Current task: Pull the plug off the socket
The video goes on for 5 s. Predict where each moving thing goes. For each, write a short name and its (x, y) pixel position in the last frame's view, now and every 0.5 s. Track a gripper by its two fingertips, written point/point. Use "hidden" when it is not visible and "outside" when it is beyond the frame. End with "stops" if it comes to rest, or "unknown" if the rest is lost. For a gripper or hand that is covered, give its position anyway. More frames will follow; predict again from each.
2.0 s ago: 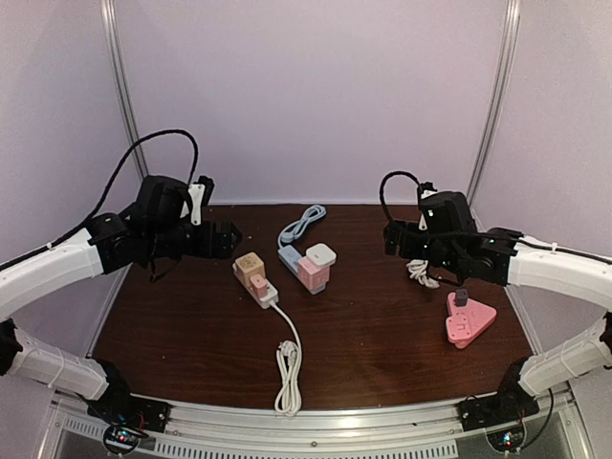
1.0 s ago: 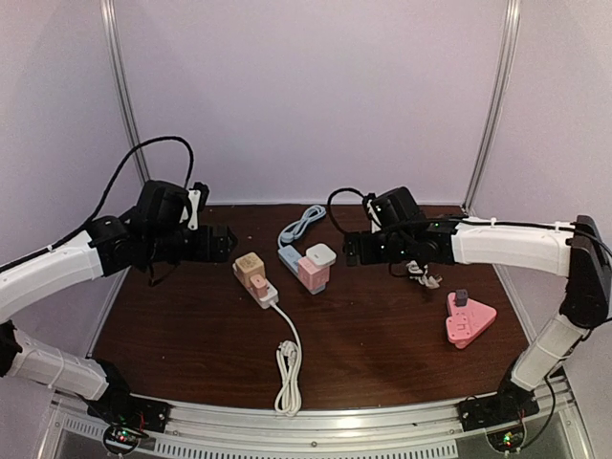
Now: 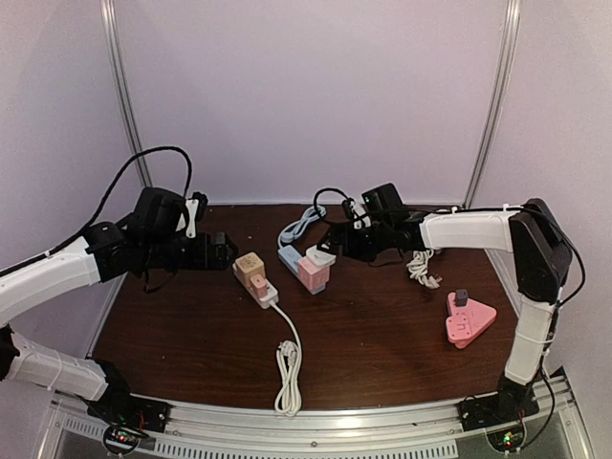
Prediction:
white square plug adapter: (321, 254) (321, 254) (325, 256) (328, 258) (336, 265) (340, 275) stops
pink cube adapter: (313, 273) (313, 273) (317, 275) (321, 278) (328, 285) (334, 295) stops
blue power strip: (301, 270) (301, 270) (305, 272) (309, 275) (318, 281) (325, 288) stops
robot's left gripper: (202, 252)/(237, 251) (209, 253)/(243, 251) (213, 256)/(247, 254) (236, 264)/(266, 262) (260, 280)/(289, 280) (288, 300)/(311, 299) (295, 304)/(316, 302) (306, 301)/(328, 299) stops
robot's right gripper: (319, 246)/(343, 252) (318, 250)/(332, 258) (322, 253)/(328, 257) (327, 251)/(331, 254) (340, 264)/(344, 266) (345, 276)/(349, 279) stops

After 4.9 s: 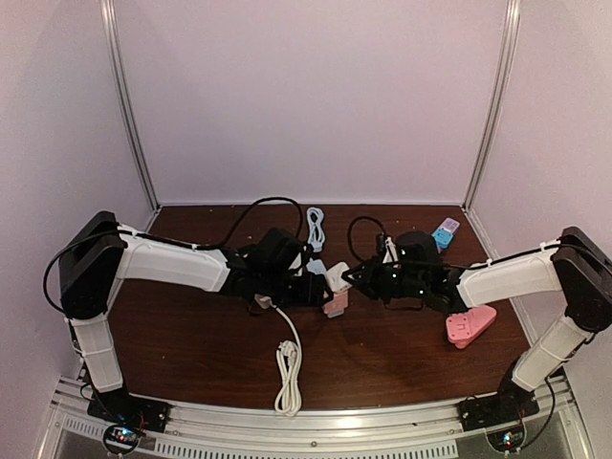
white square plug adapter: (338, 277) (340, 277) (342, 277) (344, 278) (342, 276) (355, 260) (376, 249) (379, 251) (374, 252) (374, 258) (375, 261)
robot's left gripper: (307, 298)/(331, 296) (306, 297)/(331, 295) (306, 297)/(331, 295) (304, 295)/(329, 291) (298, 289)/(324, 285) (298, 286)/(324, 283) (284, 274)/(315, 274) (246, 261)/(280, 260) (238, 263)/(272, 263) stops
robot's right gripper: (342, 277)/(346, 281) (344, 277)/(348, 281) (346, 277)/(349, 281) (347, 278)/(350, 282) (348, 274)/(350, 278) (356, 265)/(359, 269) (381, 243)/(387, 244) (387, 250)/(392, 249) (386, 253)/(391, 251) (375, 258)/(385, 255) (362, 246)/(381, 243)

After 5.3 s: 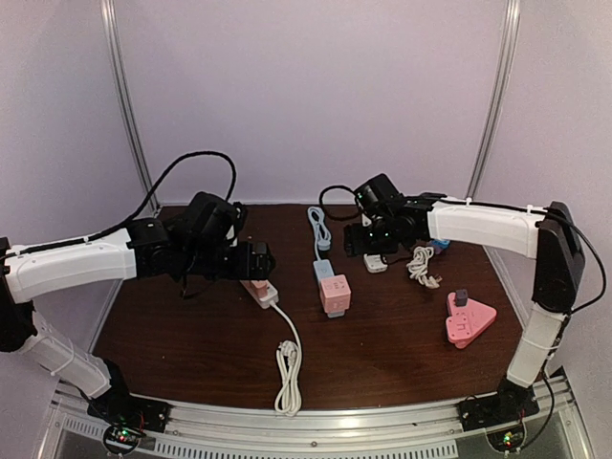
pink cube adapter: (336, 294) (337, 294) (338, 294) (336, 294) (336, 294) (342, 300) (354, 320) (356, 335) stops
blue power strip: (329, 288) (329, 288) (329, 288) (329, 288) (329, 288) (335, 294) (346, 311) (347, 325) stops
robot's left gripper: (236, 263)/(273, 263) (224, 263)/(262, 261) (227, 263)/(264, 260) (232, 266)/(268, 261) (240, 268)/(275, 263) (265, 277)/(291, 268) (299, 291)/(310, 284) (336, 315)/(337, 315) (346, 313)/(346, 313) stops
robot's right gripper: (345, 247)/(371, 245) (313, 279)/(346, 274) (319, 288)/(351, 281) (321, 289)/(355, 281) (319, 293)/(350, 286) (325, 294)/(348, 289) (345, 322)/(369, 315) (346, 336)/(371, 329) (345, 336)/(370, 328) (344, 335)/(369, 327) (346, 334)/(371, 324)

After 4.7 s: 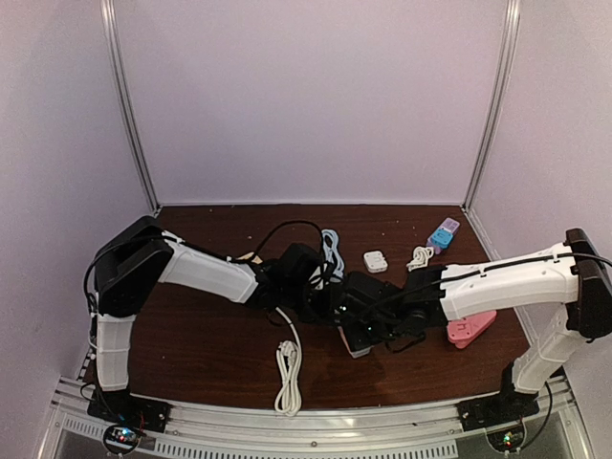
pink cube adapter: (355, 332) (358, 333) (367, 331) (359, 329) (368, 311) (390, 281) (374, 285) (372, 292) (374, 295) (378, 295) (386, 295)
robot's left gripper: (345, 316)/(345, 316) (346, 317)/(346, 317) (347, 316)/(347, 316) (346, 319)/(346, 318) (347, 317)/(347, 317) (347, 293)/(348, 293) (295, 248)/(295, 248) (279, 265)/(279, 265) (276, 267)/(276, 267) stops
robot's right gripper: (346, 333)/(371, 324) (346, 337)/(370, 326) (357, 331)/(380, 323) (350, 334)/(375, 322) (357, 308)/(383, 301) (385, 268)/(405, 274) (372, 274)/(386, 284) (371, 284)/(384, 295) (373, 285)/(386, 296) (376, 286)/(397, 298) (388, 290)/(407, 299)

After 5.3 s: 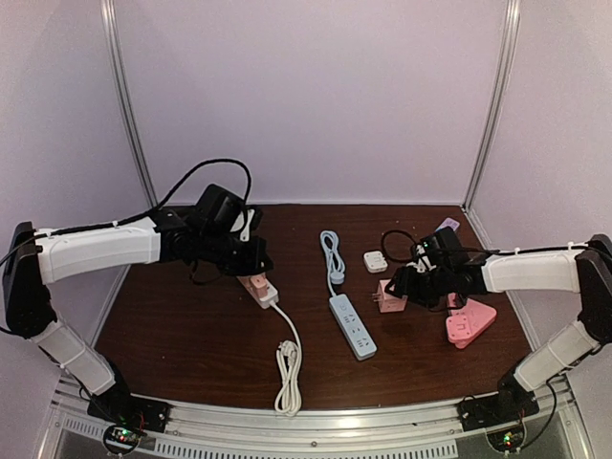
white power strip: (255, 285) (255, 285) (257, 287) (269, 293) (281, 298) (280, 299) (273, 303) stops
beige cube adapter: (250, 269) (250, 269) (252, 272) (264, 279) (277, 284) (277, 284) (268, 289) stops
small pink plug: (259, 285) (259, 285) (263, 287) (278, 293) (293, 296) (293, 296) hidden hidden hidden hidden hidden
robot's left gripper: (270, 265)/(271, 265) (229, 243)/(234, 241) (238, 255)/(242, 254) (252, 278)/(255, 276) (264, 283)/(267, 282) (261, 281)/(265, 280) (248, 262)/(251, 261) (253, 277)/(256, 276) (258, 282)/(259, 281) (258, 281)/(258, 281) (263, 281)/(263, 281)
robot's right gripper: (385, 289)/(405, 296) (367, 271)/(395, 273) (355, 275)/(384, 273) (319, 280)/(347, 271) (286, 299)/(306, 283) (289, 303)/(302, 290) (285, 306)/(292, 299) (277, 307)/(286, 300) (272, 309)/(287, 298) (272, 306)/(284, 295) (276, 305)/(284, 298)

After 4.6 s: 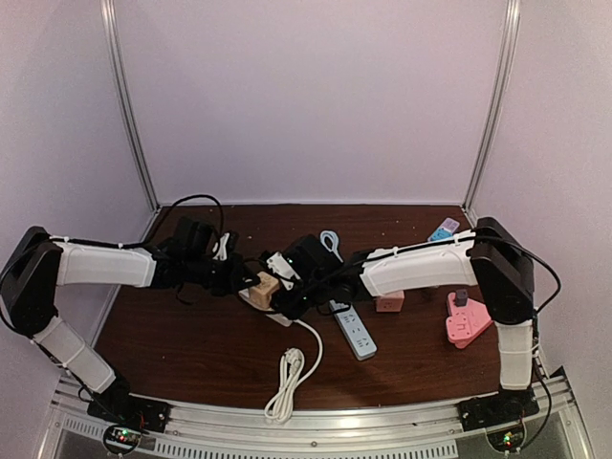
small pink plug: hidden hidden hidden hidden (299, 273) (301, 262) (295, 258) (288, 263) stops
robot's left gripper: (258, 281)/(258, 281) (263, 281)/(264, 281) (261, 281)/(261, 281) (261, 281)/(261, 281) (262, 281)/(262, 281) (263, 279)/(263, 279) (252, 269)/(252, 269) (237, 271)/(237, 271) stops
robot's right gripper: (273, 305)/(284, 295) (276, 305)/(284, 298) (277, 304)/(284, 297) (278, 303)/(286, 296) (284, 283)/(293, 276) (309, 253)/(318, 251) (292, 255)/(299, 255) (287, 258)/(294, 260) (288, 259)/(304, 263) (287, 243)/(312, 242) (263, 269)/(290, 254)

